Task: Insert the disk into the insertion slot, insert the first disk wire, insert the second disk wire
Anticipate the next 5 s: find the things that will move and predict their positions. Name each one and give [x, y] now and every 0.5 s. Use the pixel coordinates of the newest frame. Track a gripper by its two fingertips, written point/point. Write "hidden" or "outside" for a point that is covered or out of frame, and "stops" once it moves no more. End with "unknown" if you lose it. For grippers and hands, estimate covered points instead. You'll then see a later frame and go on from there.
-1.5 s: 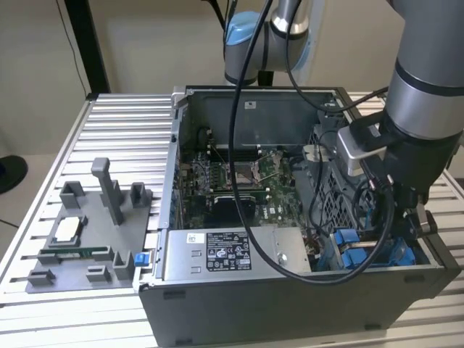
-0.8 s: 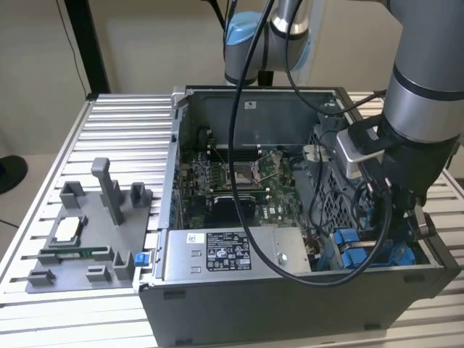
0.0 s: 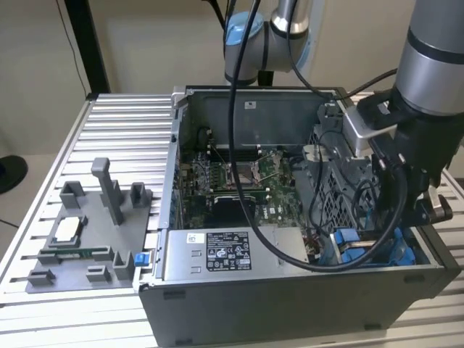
black two-finger gripper: [376, 211]/[386, 228] [378, 207]/[388, 225] [380, 204]/[391, 222] [381, 202]/[392, 220] [383, 202]/[393, 221] [386, 202]/[395, 221] [386, 201]/[396, 221] [388, 200]/[398, 220] [393, 200]/[403, 218] [398, 199]/[409, 217] [402, 198]/[414, 215]

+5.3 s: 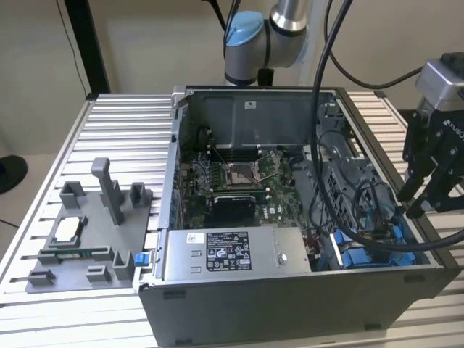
black two-finger gripper: [400, 198]/[412, 215] [399, 199]/[411, 216] [397, 200]/[409, 217] [397, 202]/[407, 218] [397, 206]/[404, 217] [397, 210]/[401, 215] [397, 210]/[400, 215] [396, 209]/[399, 214] [395, 208]/[398, 213] [394, 204]/[398, 209] [392, 199]/[396, 204]

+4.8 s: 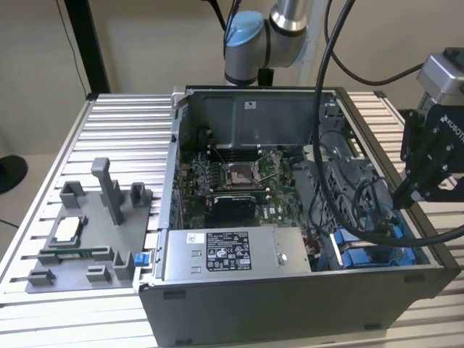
blue SATA data cable: [383, 210] [383, 208] [382, 207] [381, 207] [379, 207] [379, 208] [378, 210] [378, 212] [378, 215] [378, 218] [378, 220]
black two-finger gripper: [394, 202]/[398, 207] [389, 196]/[393, 201] [384, 192]/[387, 197] [377, 191]/[381, 196] [370, 190]/[374, 195] [369, 194]/[373, 199] [368, 199]/[372, 204] [368, 203]/[371, 208] [368, 208]/[371, 213] [368, 213]/[371, 218] [368, 215]/[371, 220]

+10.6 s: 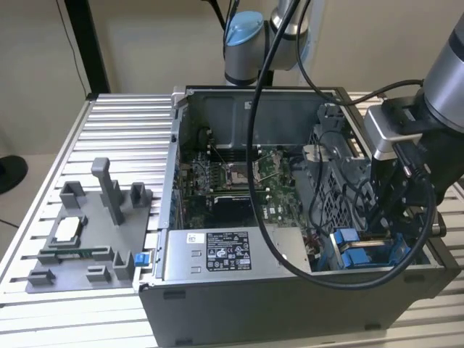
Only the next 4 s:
black two-finger gripper: [368, 225]/[372, 230] [368, 225]/[371, 230] [368, 226]/[371, 231] [367, 226]/[371, 231] [367, 227]/[370, 232] [366, 228]/[370, 233] [366, 227]/[371, 235] [368, 221]/[374, 231] [374, 209]/[381, 221]

